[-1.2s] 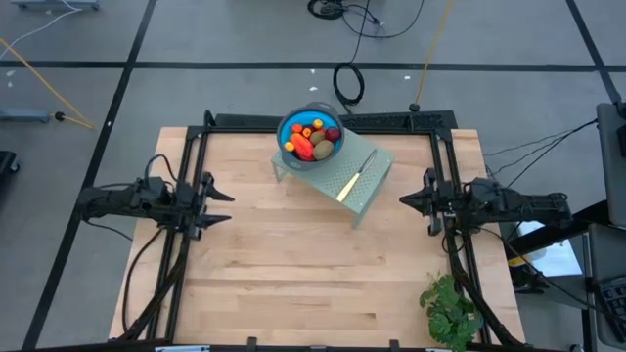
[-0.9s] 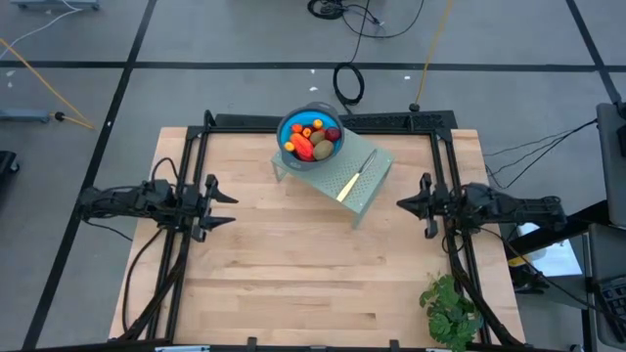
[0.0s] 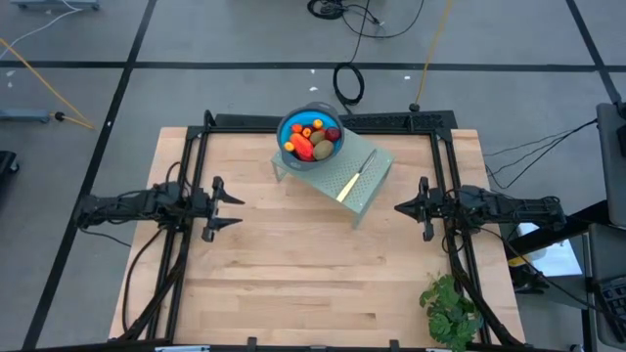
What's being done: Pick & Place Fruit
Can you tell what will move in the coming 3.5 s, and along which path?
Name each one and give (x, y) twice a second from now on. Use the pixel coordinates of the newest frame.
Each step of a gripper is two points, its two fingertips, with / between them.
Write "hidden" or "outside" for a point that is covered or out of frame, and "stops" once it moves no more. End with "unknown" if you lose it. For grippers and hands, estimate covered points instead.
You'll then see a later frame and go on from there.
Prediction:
robot's left gripper: (245, 205)/(242, 221) (244, 188)/(245, 203) stops

